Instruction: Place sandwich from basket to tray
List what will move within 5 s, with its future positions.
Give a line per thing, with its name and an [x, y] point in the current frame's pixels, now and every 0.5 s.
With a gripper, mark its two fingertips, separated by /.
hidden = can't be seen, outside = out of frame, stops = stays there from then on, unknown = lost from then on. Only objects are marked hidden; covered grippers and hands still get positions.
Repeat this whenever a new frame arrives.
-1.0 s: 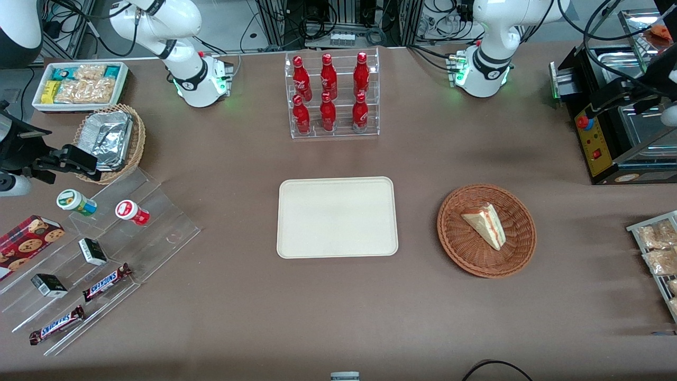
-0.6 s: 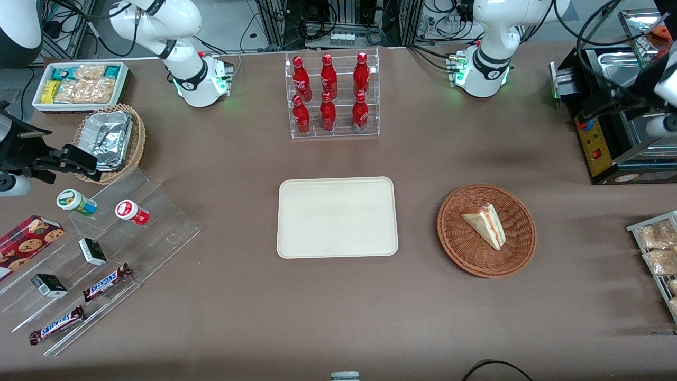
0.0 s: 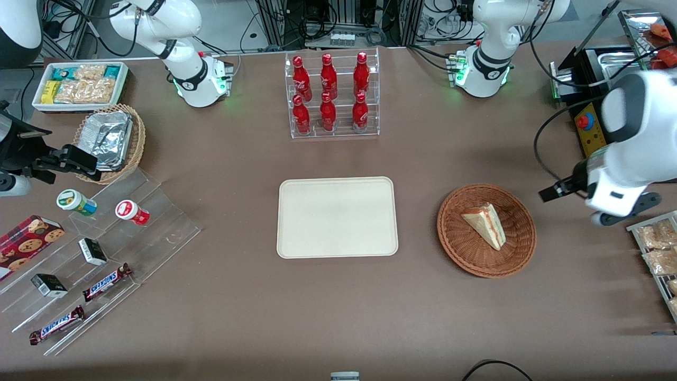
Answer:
triangular sandwich: [486, 225] [486, 225] [486, 225] [486, 225] [489, 222] [483, 203] [419, 196] [362, 204] [343, 213] [338, 215] [337, 215]
gripper: [543, 195]/[575, 181] [504, 218]/[524, 197] [487, 224]/[505, 204] [483, 224]/[496, 208] [487, 219]/[492, 214] [488, 188]/[492, 185] [417, 169]/[423, 167] [354, 188]/[359, 188] [342, 200]/[346, 200] [337, 202]/[341, 201] [332, 208]/[347, 206]

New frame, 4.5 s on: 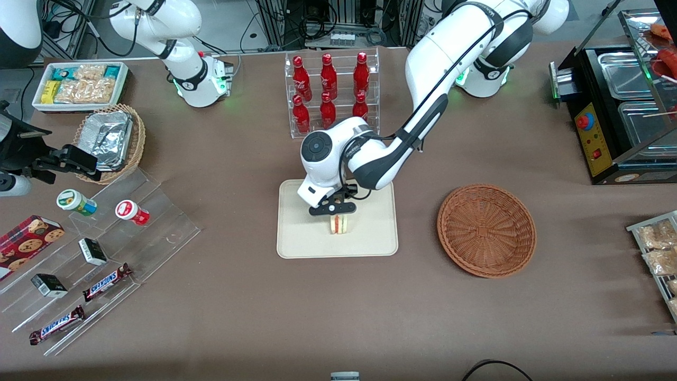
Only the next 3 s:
gripper: [337, 202]/[341, 202] [332, 208]/[348, 206] [338, 198]/[370, 189] [403, 174]/[438, 157] [510, 160]/[552, 145] [584, 138]/[629, 132] [609, 129]/[654, 127]

